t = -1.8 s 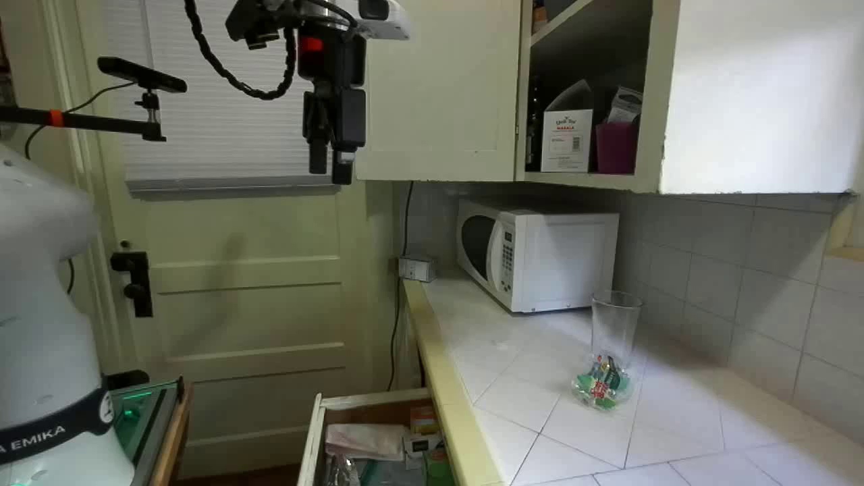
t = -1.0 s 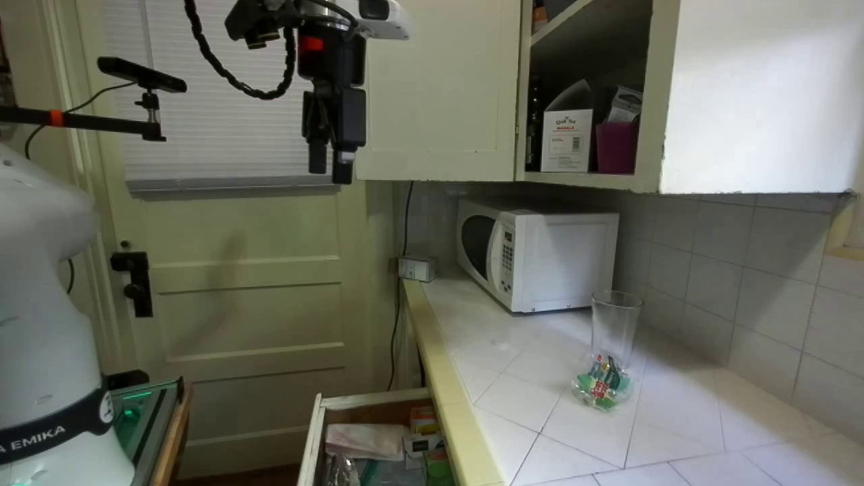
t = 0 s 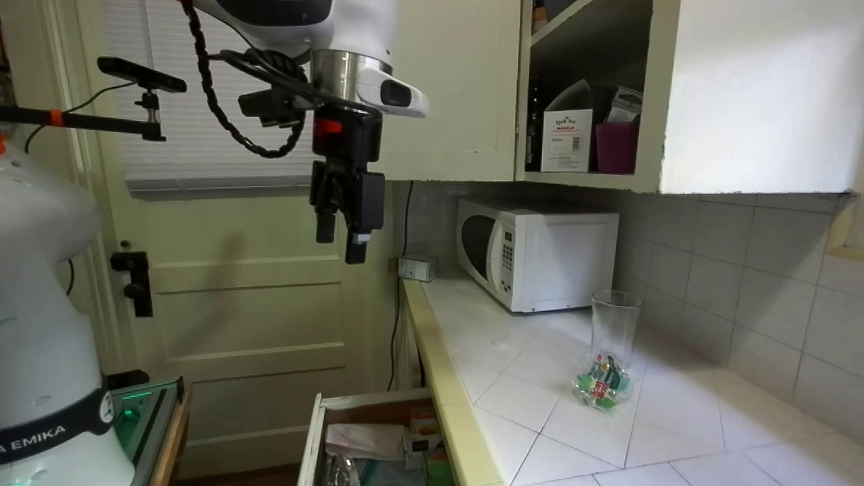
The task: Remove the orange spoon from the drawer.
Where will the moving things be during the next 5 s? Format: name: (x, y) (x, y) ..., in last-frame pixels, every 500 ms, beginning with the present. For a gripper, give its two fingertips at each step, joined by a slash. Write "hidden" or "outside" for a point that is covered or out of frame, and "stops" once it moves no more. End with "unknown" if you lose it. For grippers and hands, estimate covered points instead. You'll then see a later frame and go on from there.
gripper: (355, 264)/(326, 245) (372, 316)/(332, 296) (372, 405)/(326, 378) (342, 484)/(306, 442) outside/(319, 457) outside/(336, 463) outside outside outside outside outside

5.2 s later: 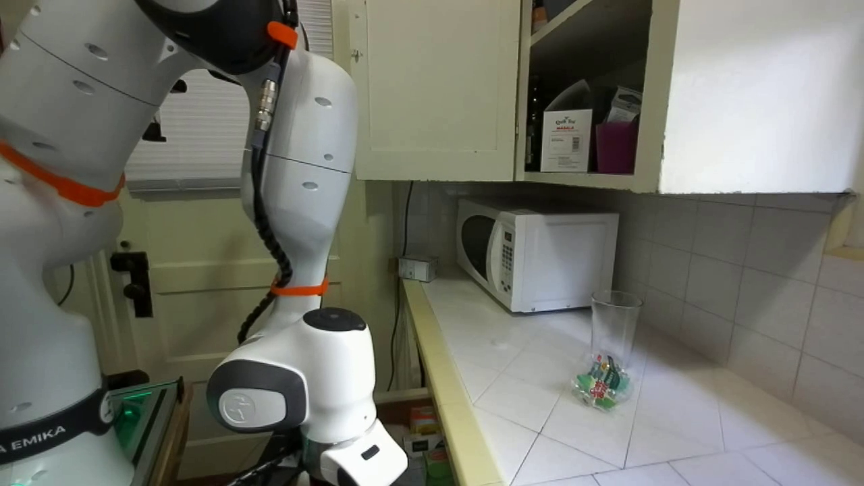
orange spoon: hidden hidden hidden hidden hidden hidden hidden hidden hidden (401, 451) (408, 433)
gripper: outside outside outside outside outside outside outside outside/(393, 482) (374, 485)/(366, 482) (407, 452)/(396, 454) (418, 428)/(407, 431)

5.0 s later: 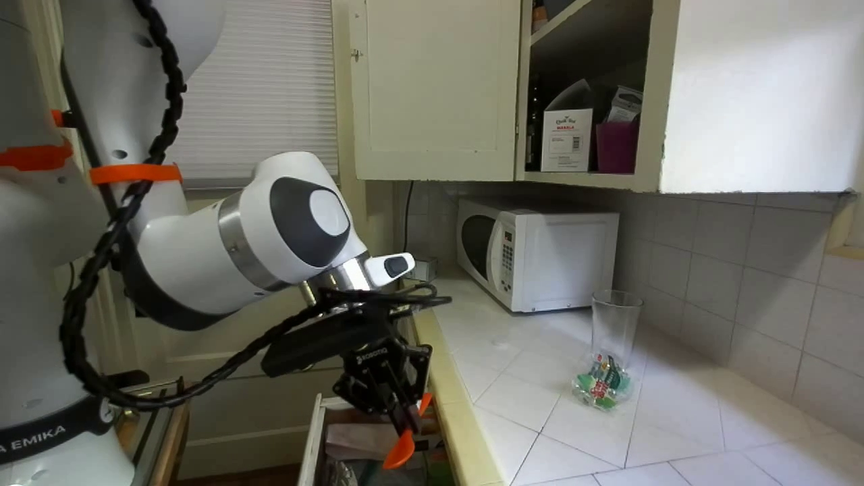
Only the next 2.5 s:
orange spoon: (408, 433) (404, 457) (457, 430) (510, 401) (510, 414) (510, 414)
gripper: (418, 428)/(407, 431) (408, 462)/(397, 462) (476, 422)/(466, 421) (521, 400)/(512, 399) (575, 360)/(540, 364) (468, 375)/(429, 363)

